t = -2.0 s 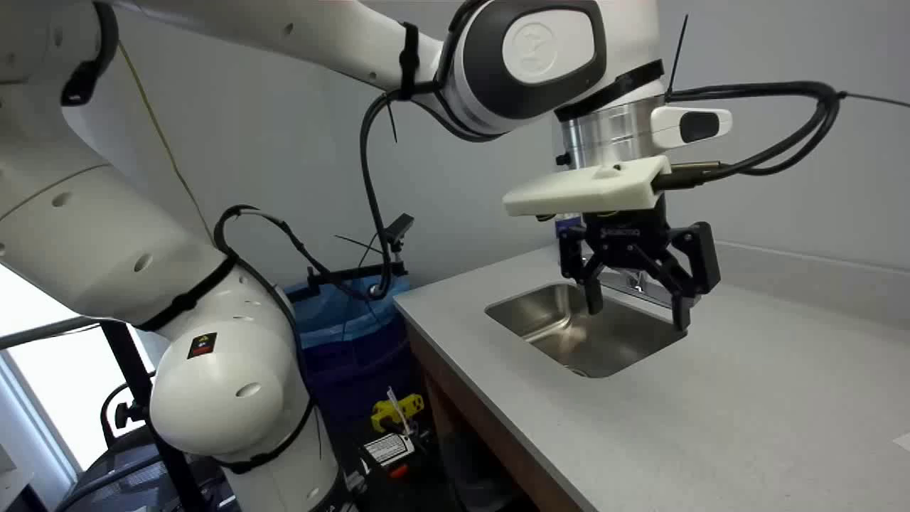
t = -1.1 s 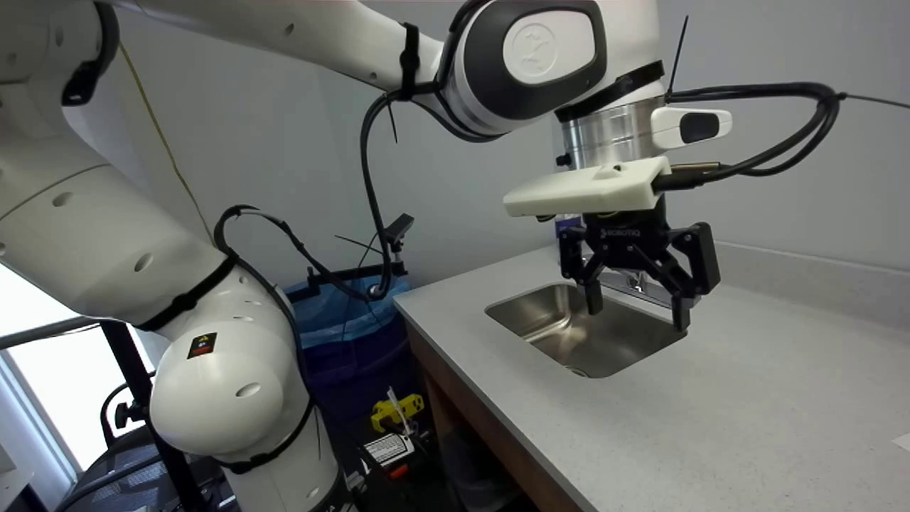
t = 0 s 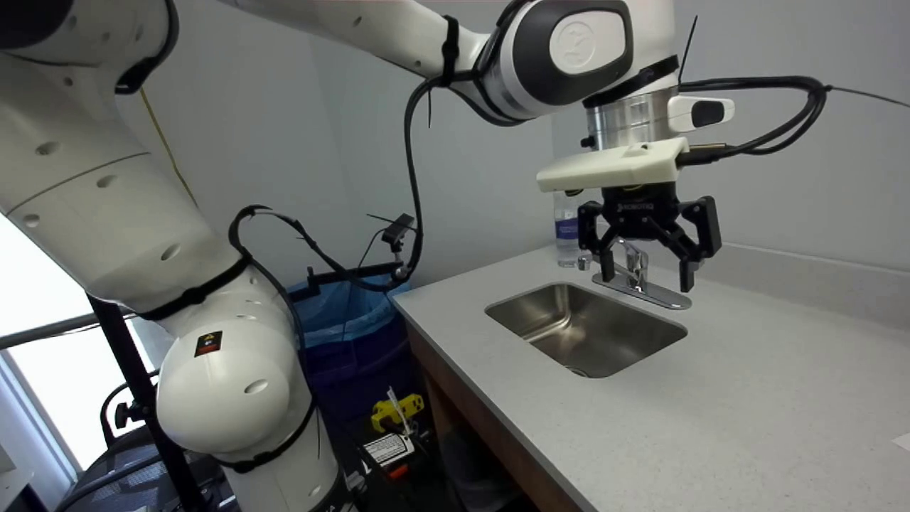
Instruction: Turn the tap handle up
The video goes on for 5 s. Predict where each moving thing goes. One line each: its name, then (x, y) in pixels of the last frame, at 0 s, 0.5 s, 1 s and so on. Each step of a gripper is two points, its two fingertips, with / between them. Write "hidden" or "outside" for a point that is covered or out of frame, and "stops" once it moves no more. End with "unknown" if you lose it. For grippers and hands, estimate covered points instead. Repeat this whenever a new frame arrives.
gripper: (686, 290)/(613, 282) (676, 266)/(611, 259) (649, 258)/(592, 253) (650, 257)/(592, 252) (645, 262)/(589, 257) (653, 258)/(602, 255) (657, 255)/(609, 252) (661, 255)/(615, 251) (662, 255)/(617, 250) (668, 242)/(625, 238) (685, 227)/(642, 224)

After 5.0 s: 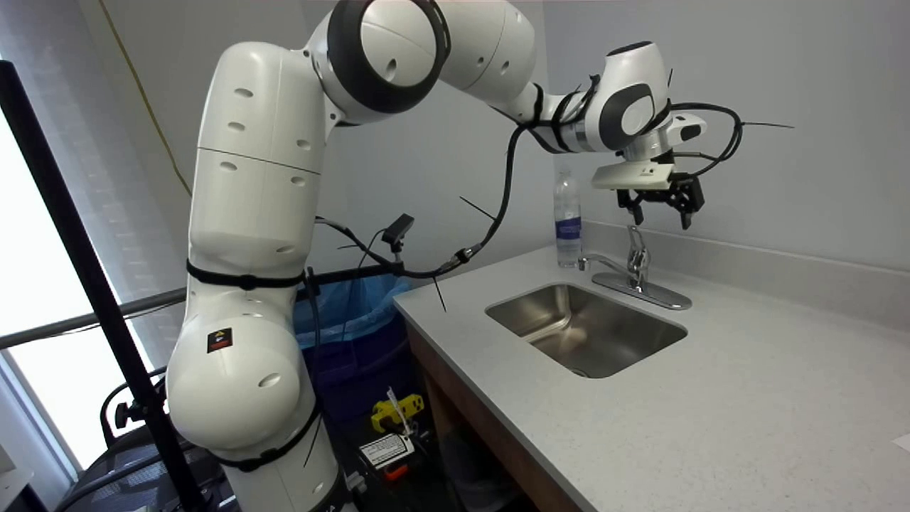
gripper: (685, 227)/(642, 224) (694, 222)/(652, 218) (701, 211)/(659, 208) (690, 210)/(648, 207) (669, 204)/(627, 201) (644, 211)/(602, 208) (624, 212)/(582, 210) (614, 213)/(572, 211) stops

